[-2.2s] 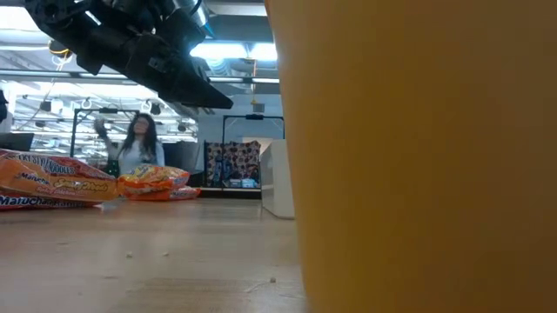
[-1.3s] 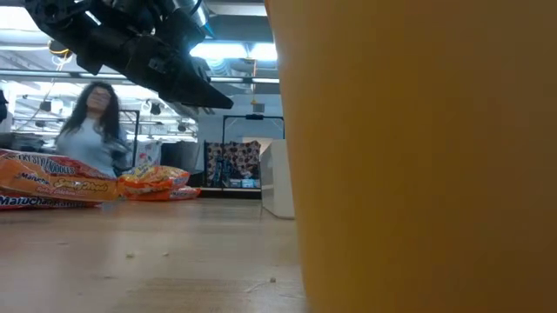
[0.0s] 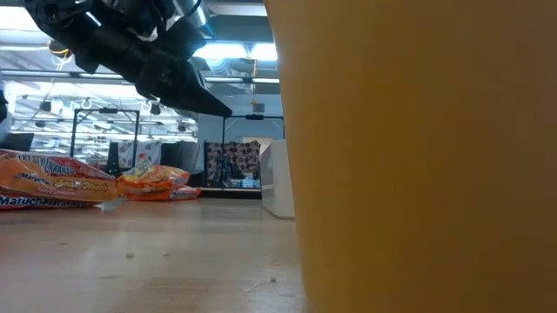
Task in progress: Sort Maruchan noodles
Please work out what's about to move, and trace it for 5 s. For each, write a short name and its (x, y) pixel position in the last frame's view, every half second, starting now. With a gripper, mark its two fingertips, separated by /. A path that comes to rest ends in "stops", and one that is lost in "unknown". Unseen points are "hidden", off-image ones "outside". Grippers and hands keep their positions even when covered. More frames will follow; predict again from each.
orange noodle packet: hidden (291, 108) (295, 125) (300, 142) (303, 153) hidden hidden hidden hidden hidden hidden
left gripper: (231, 114)/(228, 115) (233, 109)/(230, 110) (232, 111)/(228, 112) (230, 114)/(227, 115) (229, 116)/(225, 116) (230, 113)/(227, 114) (234, 107)/(231, 108) (228, 117)/(224, 118) (173, 107)/(173, 106) (116, 111)/(119, 109) (100, 121)/(107, 119)

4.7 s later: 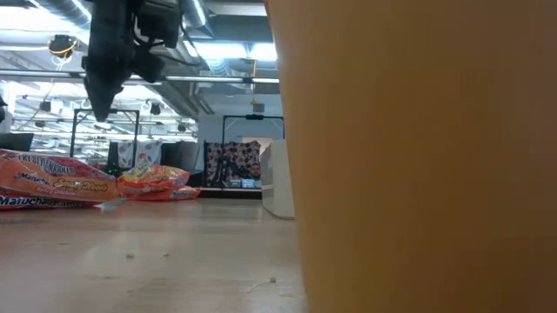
orange Maruchan Saucy Noods packet: (50, 177) (50, 177) (50, 177) (50, 177) (63, 182) (79, 188) (92, 193) (91, 193) (92, 194) (94, 189) (120, 193)
left gripper: (100, 121)/(104, 118) (99, 121)/(109, 120) (97, 122)/(109, 117) (64, 155)/(78, 149) (80, 169)/(92, 164) (109, 179)/(118, 174) (117, 184)/(132, 180) (118, 190)/(141, 184) (131, 193)/(157, 184) (135, 189)/(169, 181) (158, 182)/(176, 179)

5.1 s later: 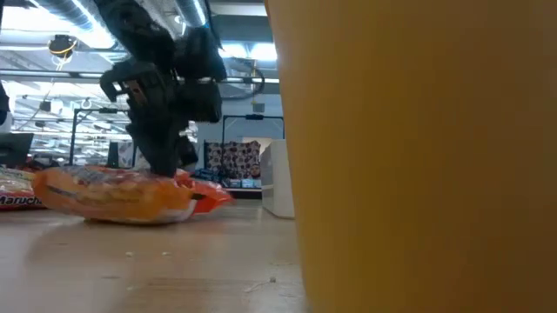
orange Maruchan Saucy Noods packet: (127, 195) (180, 167) (211, 118) (240, 77) (238, 81) (245, 68) (247, 67) (249, 69) (245, 64) (238, 56) (243, 57)
left gripper: (164, 180)/(178, 178) (194, 137)/(196, 134) (211, 90)/(208, 92) (231, 53)/(226, 57) (230, 57)/(225, 61) (238, 42)/(232, 46) (238, 40)/(234, 44) (239, 39)/(234, 44) (239, 36)/(233, 43) (236, 36)/(229, 43) (242, 57)/(235, 60)
right gripper: outside outside outside outside (266, 78)/(274, 103) (253, 67)/(259, 94) (249, 77)/(253, 88) (251, 84)/(252, 87) (249, 79)/(251, 83) (245, 71)/(248, 76) (244, 72)/(247, 78)

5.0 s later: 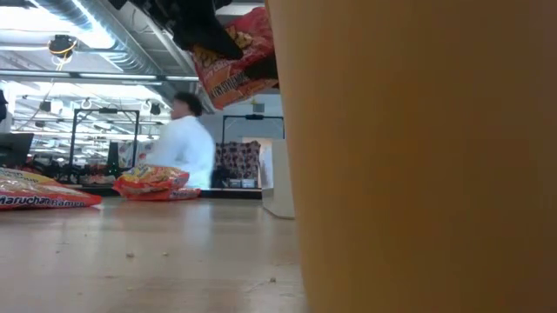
orange Maruchan Saucy Noods packet: (243, 57) (246, 57) (278, 82) (294, 143) (289, 164) (284, 167) stops
left gripper: (242, 57)/(235, 60) (245, 59)/(240, 61) (277, 85)/(273, 86) (292, 148)/(288, 147) (282, 165)/(272, 162) (283, 164)/(270, 160) (287, 148)/(277, 144) (272, 121)/(265, 119) (245, 92)/(240, 92) (226, 141)/(223, 140) (231, 137)/(227, 137)
right gripper: (244, 72)/(247, 78) (281, 67)/(278, 82) outside outside outside outside outside outside outside outside outside

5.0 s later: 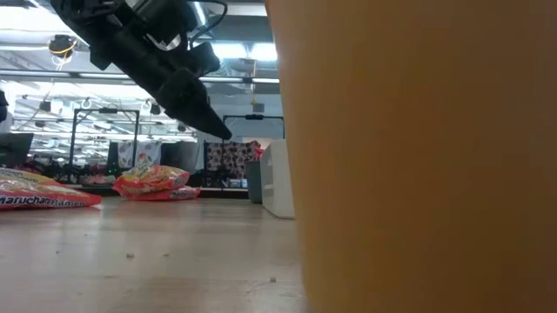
left gripper: (231, 137)/(227, 137) (249, 112)/(245, 113) (263, 140)/(259, 141) (263, 132)/(260, 133) (260, 116)/(257, 117) (245, 105)/(242, 106) (231, 92)/(228, 93) (222, 83)/(218, 84) (218, 85)/(215, 87) stops

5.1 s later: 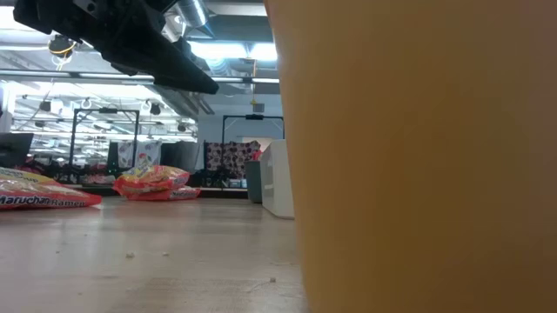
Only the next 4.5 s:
left gripper: (218, 90)/(214, 91) (217, 91)/(213, 93) (215, 92)/(212, 94) (212, 91)/(208, 93) (210, 90)/(206, 91) (209, 90)/(206, 92) (209, 90)/(206, 92) (225, 74)/(221, 75) (257, 62)/(254, 63) (295, 60)/(291, 62)

